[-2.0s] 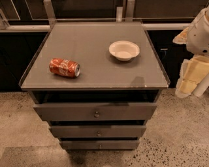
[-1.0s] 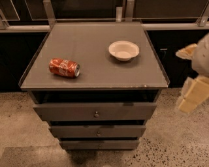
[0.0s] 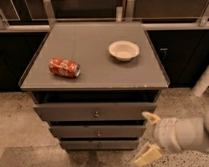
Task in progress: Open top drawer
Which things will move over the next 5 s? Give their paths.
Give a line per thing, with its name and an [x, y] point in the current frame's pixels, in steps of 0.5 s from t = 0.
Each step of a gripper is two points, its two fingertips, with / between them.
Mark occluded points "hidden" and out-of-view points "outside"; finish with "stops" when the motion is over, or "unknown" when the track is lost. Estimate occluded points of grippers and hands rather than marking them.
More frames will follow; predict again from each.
robot gripper: [143, 114]/[131, 165] [143, 108]/[131, 156] [143, 103]/[131, 146] [142, 98]/[128, 137] [135, 95]/[123, 131] [129, 93]/[118, 127] [123, 91]/[114, 124] [123, 92]/[114, 125] [123, 95]/[114, 128] [127, 99]/[116, 133] [129, 101]/[117, 136]

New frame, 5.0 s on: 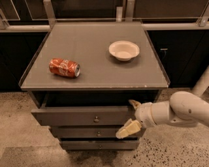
gray drawer with metal knob: [95, 109] [95, 111] [95, 112] stops
robot gripper: [129, 101]/[117, 136] [133, 107]/[121, 145] [133, 111]/[123, 149] [131, 111]/[121, 149] [127, 108]/[115, 144] [124, 109]/[113, 145] [123, 109]/[113, 146] [124, 109]/[115, 146] [124, 109]/[115, 148] [124, 110]/[115, 150] [124, 112]/[115, 152]

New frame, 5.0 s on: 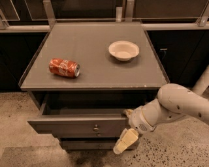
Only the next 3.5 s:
robot gripper: [124, 112]/[115, 152] [123, 114]/[117, 153] [123, 112]/[116, 150] [122, 108]/[115, 145] [121, 104]/[114, 141] [119, 109]/[111, 145] [120, 111]/[111, 147] [123, 115]/[115, 154]

